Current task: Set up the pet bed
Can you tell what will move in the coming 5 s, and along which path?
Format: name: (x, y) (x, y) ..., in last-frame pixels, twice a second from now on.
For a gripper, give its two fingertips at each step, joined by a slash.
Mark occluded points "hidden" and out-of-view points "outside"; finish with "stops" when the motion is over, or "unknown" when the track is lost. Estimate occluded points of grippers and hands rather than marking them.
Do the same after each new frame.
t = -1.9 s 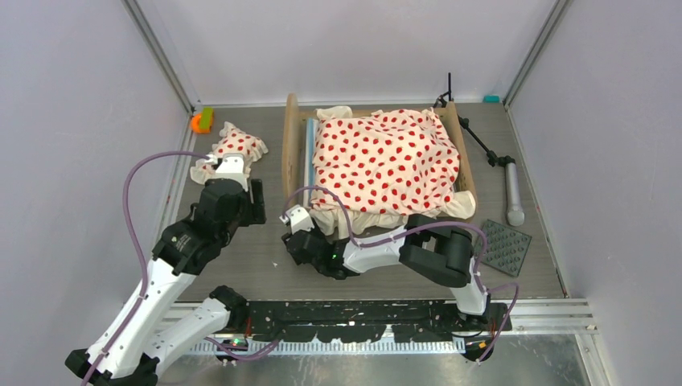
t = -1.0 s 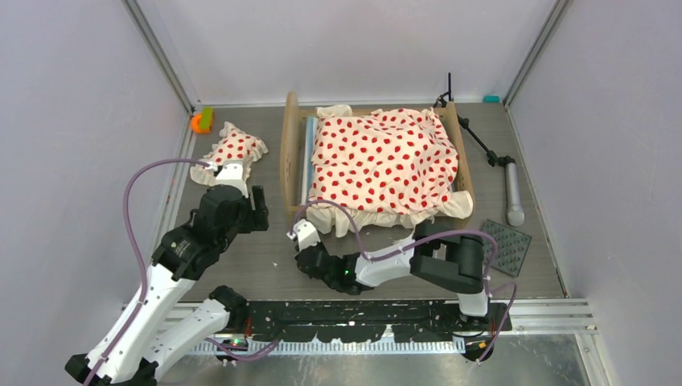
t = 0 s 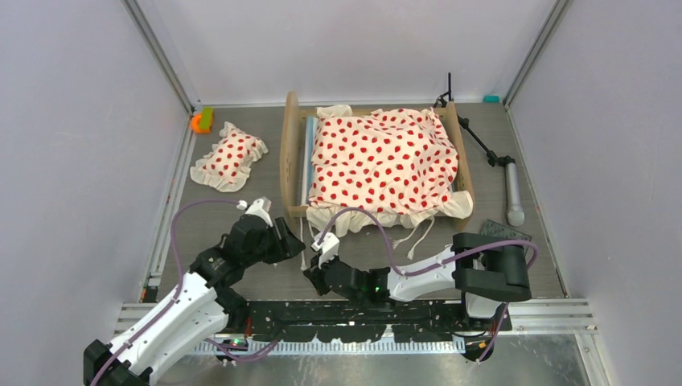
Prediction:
robot's left gripper: (290, 249)/(303, 245) (296, 253)/(308, 250) (301, 262)/(309, 258) (306, 258)/(306, 258) (301, 261)/(301, 261) (300, 262)/(301, 261) (301, 261)/(301, 261) (303, 257)/(304, 257) (303, 256)/(304, 256) (309, 249)/(310, 249) (312, 249)/(320, 244)
robot's right gripper: (305, 271)/(305, 271) (303, 268)/(303, 268) (304, 268)/(304, 268) (309, 270)/(319, 262) (331, 268)/(347, 260) (324, 266)/(333, 262) (329, 269)/(329, 269) (317, 266)/(317, 266) (304, 274)/(313, 268) (339, 260)/(348, 256) (357, 258)/(366, 254)

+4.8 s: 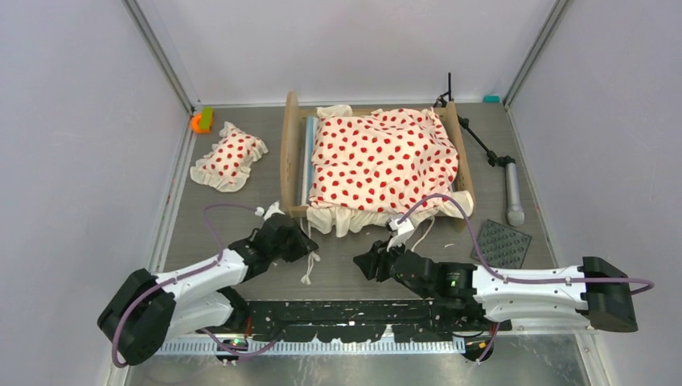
robot's left gripper: (312, 249)/(317, 246) (311, 246)/(321, 240) (292, 247)/(305, 243) (273, 251)/(287, 246) (268, 254)/(283, 248) (267, 254)/(282, 249) (266, 254)/(281, 248) (264, 254)/(280, 248) (262, 253)/(279, 247) (256, 244)/(276, 237) (246, 240)/(269, 228)
robot's right gripper: (355, 258)/(364, 254) (358, 261)/(368, 257) (333, 259)/(346, 249) (311, 259)/(325, 249) (315, 259)/(327, 250) (317, 257)/(322, 253) (323, 257)/(323, 257) (322, 262)/(322, 262) (327, 259)/(331, 247) (322, 271)/(315, 258) (322, 271)/(312, 263)

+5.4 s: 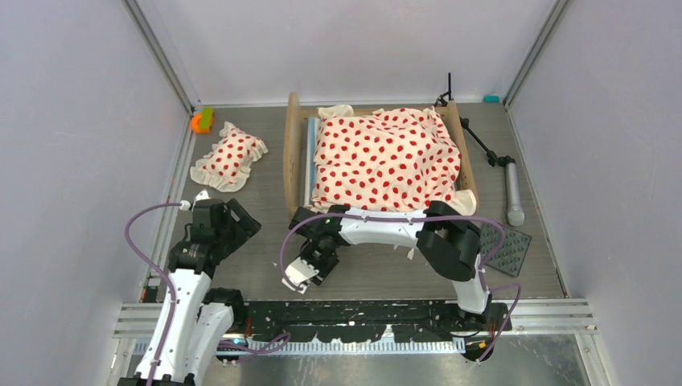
robot's left gripper: (239, 241)/(259, 224) (244, 239)/(263, 223) (243, 239)/(263, 223) (243, 238)/(263, 222) (243, 238)/(263, 222) (245, 234)/(264, 219) (270, 227)/(280, 221) (292, 231)/(299, 227) (293, 236)/(298, 232) (300, 236)/(306, 231) (303, 238)/(309, 234)
robot's right gripper: (321, 273)/(310, 264) (317, 271)/(306, 264) (318, 270)/(310, 264) (316, 269)/(310, 265) (314, 266)/(314, 266) (310, 262)/(310, 262) (309, 261)/(309, 261) (311, 259)/(311, 259) (309, 255)/(309, 255) stops

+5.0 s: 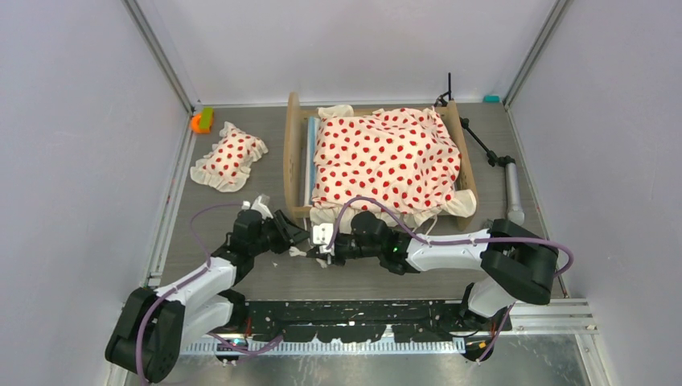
robot's right gripper: (307, 253)/(307, 253) (308, 254)/(308, 254) (312, 252)/(312, 252) (315, 238)/(315, 238) (311, 225)/(311, 225) (313, 231)/(313, 231) (309, 230)/(309, 230) (304, 231)/(304, 231) (303, 234)/(303, 234) stops

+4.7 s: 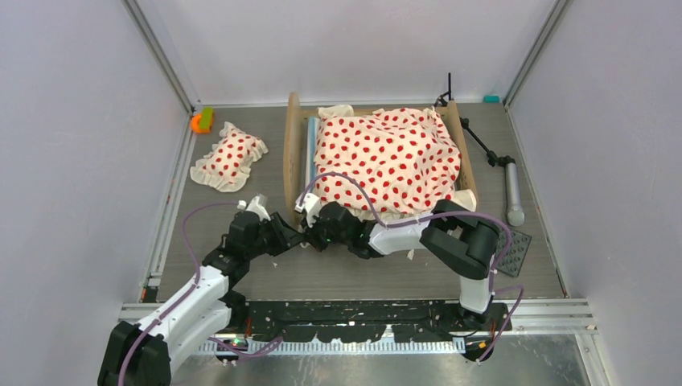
robot's left gripper: (298, 239)/(304, 236) (297, 240)/(303, 237) (294, 241)/(301, 237) (289, 239)/(297, 235) (283, 236)/(287, 234) (286, 238)/(290, 236) (290, 234)/(293, 233) stops

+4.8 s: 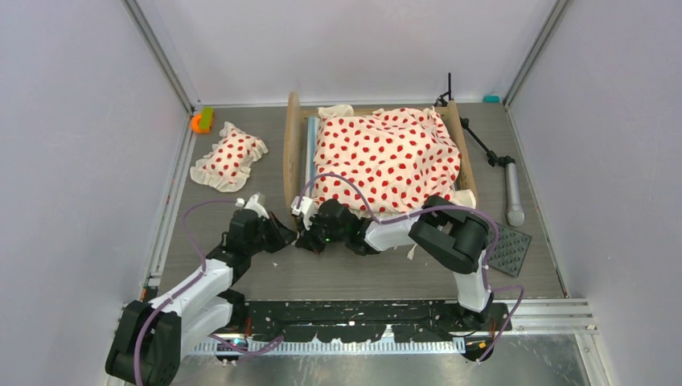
robot's right gripper: (297, 243)/(297, 243) (301, 246)/(305, 238) (306, 244)/(311, 235) (308, 234)/(309, 233) (303, 232)/(304, 232) stops

